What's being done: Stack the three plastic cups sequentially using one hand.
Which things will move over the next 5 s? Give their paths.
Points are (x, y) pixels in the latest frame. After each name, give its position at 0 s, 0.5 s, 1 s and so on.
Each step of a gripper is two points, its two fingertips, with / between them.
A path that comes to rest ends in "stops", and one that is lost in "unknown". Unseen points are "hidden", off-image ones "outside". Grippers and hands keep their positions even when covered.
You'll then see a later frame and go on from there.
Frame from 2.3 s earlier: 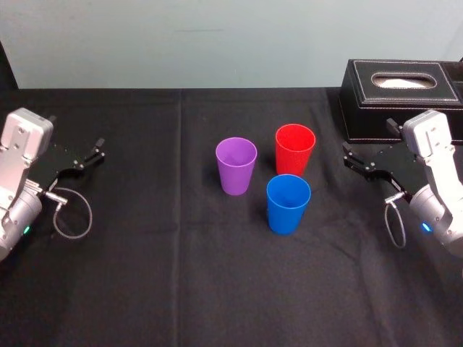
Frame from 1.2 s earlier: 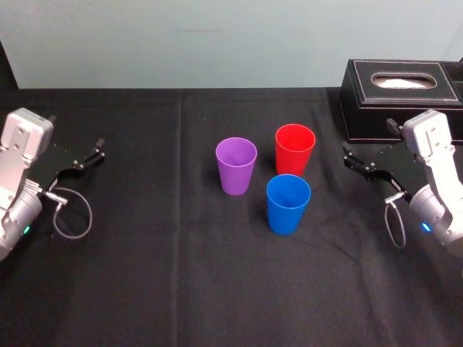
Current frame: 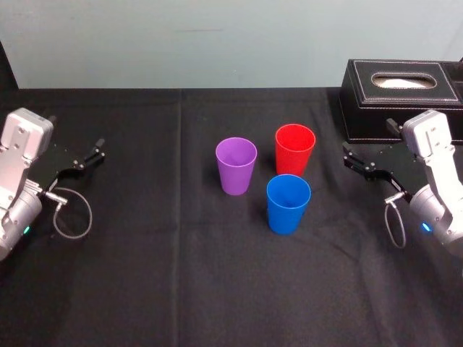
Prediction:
robot's right gripper: (346, 141)/(386, 121) (346, 141)/(386, 121) (346, 141)/(386, 121) (355, 133)/(398, 113) (353, 181)/(392, 156) (319, 221)/(352, 192) (293, 222)/(326, 192) (275, 217)/(309, 188) (265, 206)/(299, 180) stops

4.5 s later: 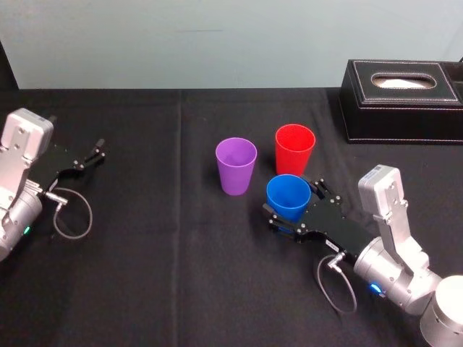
blue plastic cup: (287, 203) (287, 201) (288, 199) (290, 186) (298, 153) (306, 118) (306, 108) (304, 113) (302, 118) (302, 126) (298, 134)
robot's right gripper: (264, 203)/(299, 177) (264, 203)/(299, 177) (267, 199)/(294, 179) (269, 185)/(295, 164) (278, 145)/(305, 125) (285, 109)/(313, 92) (286, 100)/(313, 84) (283, 105)/(310, 90) (284, 110)/(310, 96) (284, 119)/(310, 105) (280, 127)/(306, 112)

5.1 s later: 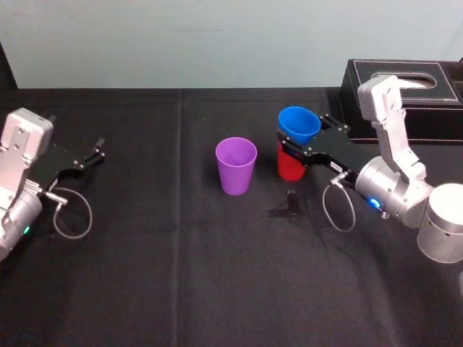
blue plastic cup: (297, 135) (297, 137) (297, 141) (297, 147) stops
robot's right gripper: (279, 129)/(305, 114) (279, 130)/(304, 116) (275, 133)/(310, 113) (275, 133)/(310, 112) (279, 138)/(315, 115) (264, 189)/(298, 160) (244, 206)/(277, 179) (229, 187)/(264, 164) (224, 176)/(260, 155) (217, 171)/(253, 150) (216, 166)/(252, 145)

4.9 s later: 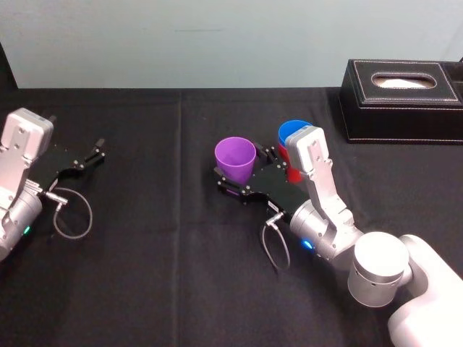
purple plastic cup: (235, 165) (236, 165) (236, 165) (236, 165) (236, 165) (235, 164) (238, 162) (241, 156) (242, 144) (263, 123) (289, 101)
robot's right gripper: (216, 167)/(252, 145) (217, 165)/(254, 144) (216, 165)/(253, 145) (216, 165)/(253, 145) (216, 165)/(253, 145) (220, 163)/(249, 146) (224, 160)/(251, 145) (226, 152)/(253, 136) (226, 142)/(254, 124) (237, 116)/(266, 97) (275, 95)/(304, 79)

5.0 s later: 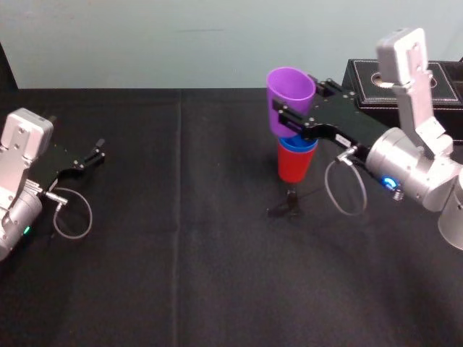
purple plastic cup: (289, 101) (313, 102) (307, 109) (303, 119) (301, 128) (300, 133) (299, 137) (299, 143) stops
robot's right gripper: (275, 95)/(304, 79) (298, 95)/(326, 81) (294, 101)/(321, 88) (290, 111)/(317, 98) (287, 123)/(314, 110) (287, 129)/(313, 116) (287, 130)/(313, 116) (283, 132)/(319, 114) (290, 129)/(328, 110) (310, 166)/(348, 145) (316, 187)/(352, 168)

